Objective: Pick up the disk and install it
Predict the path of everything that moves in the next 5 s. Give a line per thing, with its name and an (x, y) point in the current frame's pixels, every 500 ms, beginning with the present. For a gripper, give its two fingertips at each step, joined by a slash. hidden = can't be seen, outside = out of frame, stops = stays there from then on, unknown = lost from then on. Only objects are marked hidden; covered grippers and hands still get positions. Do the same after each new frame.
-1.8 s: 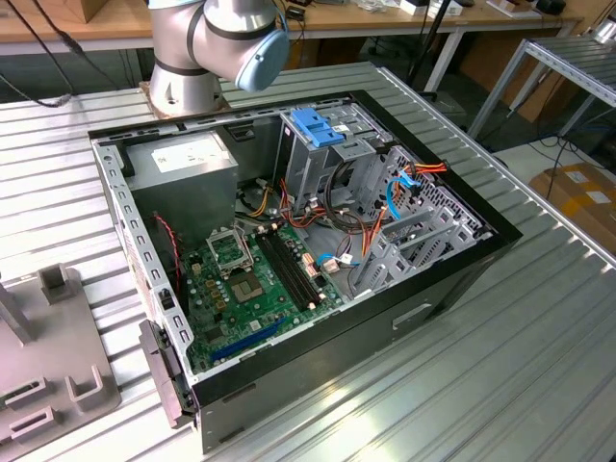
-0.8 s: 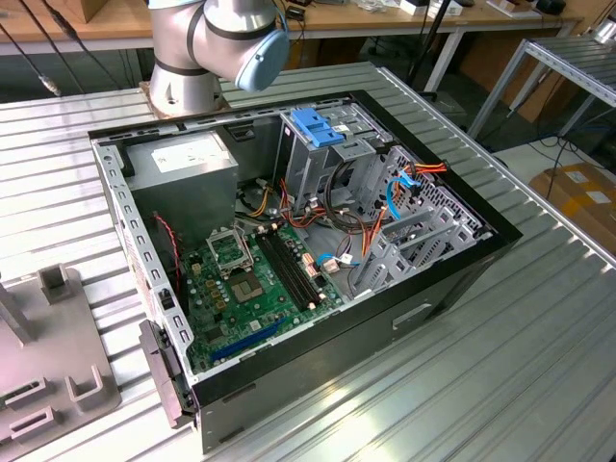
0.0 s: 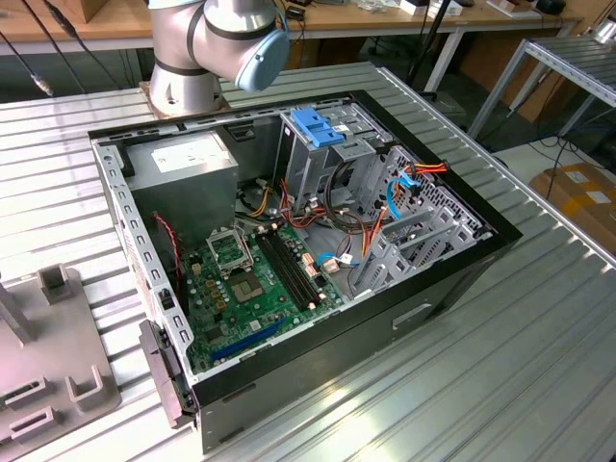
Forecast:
hard disk in blue caddy: hidden hidden hidden hidden hidden (12, 128) (26, 98) (50, 90) (78, 87) (110, 83) (141, 80)
gripper: outside outside outside outside outside outside outside outside (25, 37)/(32, 54) (72, 33)/(81, 50) (102, 31)/(112, 47)

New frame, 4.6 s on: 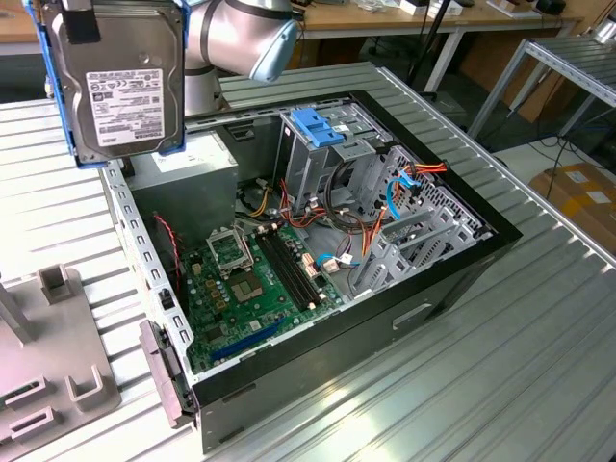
hard disk in blue caddy: (116, 82) (147, 79) (177, 76) (193, 75) (197, 74) (197, 74) (213, 73) (231, 71) (251, 69) (272, 67) (288, 66)
gripper: (77, 33)/(86, 49) (111, 31)/(121, 46) (148, 28)/(160, 43) (166, 27)/(178, 41) (167, 27)/(179, 41) (168, 27)/(180, 41) (186, 25)/(198, 39) (201, 24)/(214, 38) (226, 23)/(239, 36) (248, 21)/(261, 34) (266, 20)/(280, 33)

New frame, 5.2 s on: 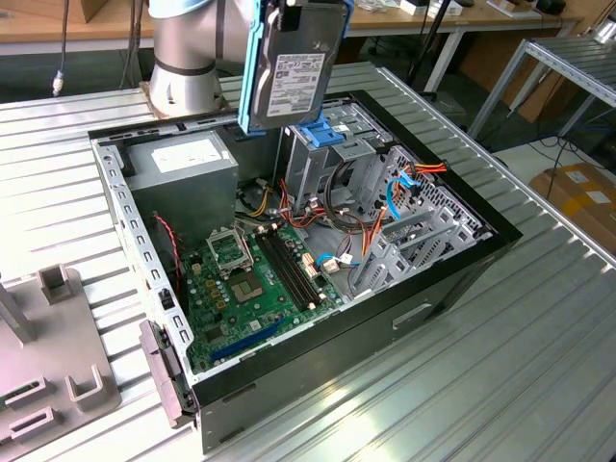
hard disk in blue caddy: (295, 65) (310, 64) (326, 62) (341, 60) (357, 58) (367, 60) (374, 63) (382, 66) (389, 70) (397, 74) (407, 81)
gripper: (274, 20)/(288, 32) (296, 18)/(310, 30) (319, 17)/(333, 28) (342, 15)/(356, 26) (352, 15)/(366, 26) (354, 15)/(369, 25) (357, 17)/(372, 27) (366, 21)/(381, 32) (375, 26)/(390, 37) (386, 33)/(402, 45) (400, 42)/(417, 54)

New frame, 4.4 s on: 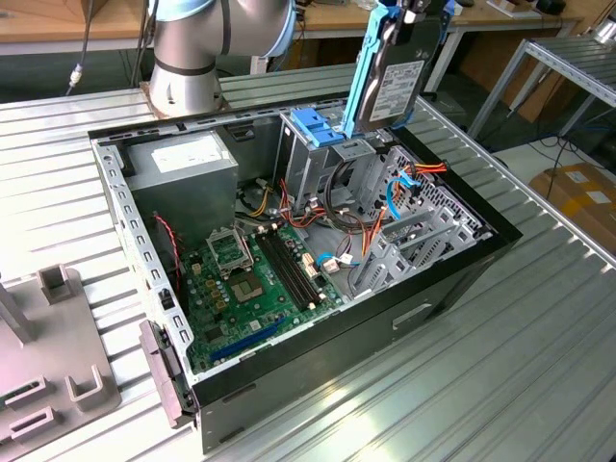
hard disk in blue caddy: (395, 72) (405, 80) (415, 87) (426, 95) (436, 102) (443, 111) (449, 120) (456, 129) (462, 138) (461, 139) (460, 143)
gripper: (384, 32)/(400, 43) (397, 40)/(414, 52) (406, 45)/(423, 58) (416, 52)/(433, 65) (430, 61)/(449, 75) (440, 68)/(459, 83) (452, 78)/(472, 93) (465, 90)/(486, 107) (467, 92)/(488, 109) (466, 93)/(487, 110) (464, 99)/(485, 115)

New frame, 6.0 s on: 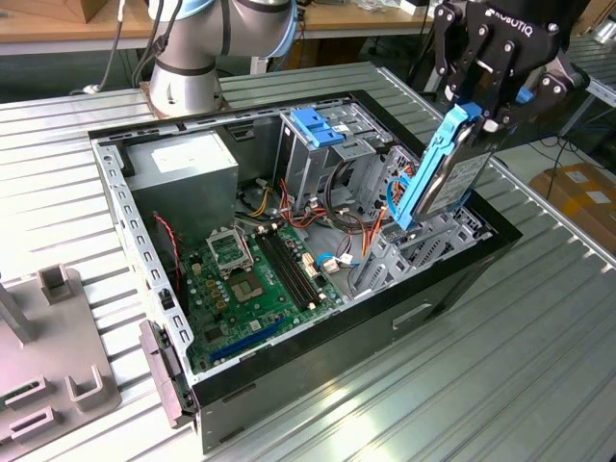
hard disk in blue caddy: (453, 164) (453, 166) (452, 168) (451, 169) (451, 169) (450, 172) (448, 174) (446, 177) (444, 179) (443, 180) (439, 186)
gripper: (456, 120)/(476, 136) (454, 126)/(474, 143) (455, 127)/(474, 144) (455, 128)/(474, 144) (455, 128)/(474, 145) (454, 128)/(473, 145) (452, 132)/(471, 149) (449, 136)/(468, 153) (447, 139)/(465, 156) (445, 140)/(463, 156) (442, 142)/(461, 159)

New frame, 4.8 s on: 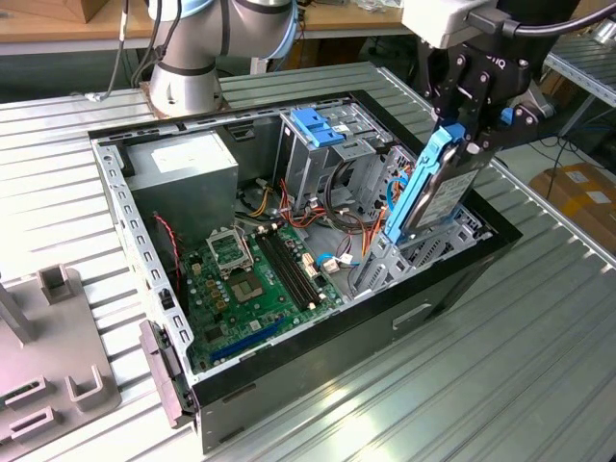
hard disk in blue caddy: (442, 181) (436, 193) (422, 216) (403, 248) stops
gripper: (443, 140)/(462, 157) (441, 145)/(459, 162) (427, 176)/(443, 192) (425, 173)/(446, 195) (430, 174)/(451, 194) (428, 178)/(448, 199) (427, 181)/(446, 202) (426, 182)/(446, 202) (420, 185)/(440, 205) stops

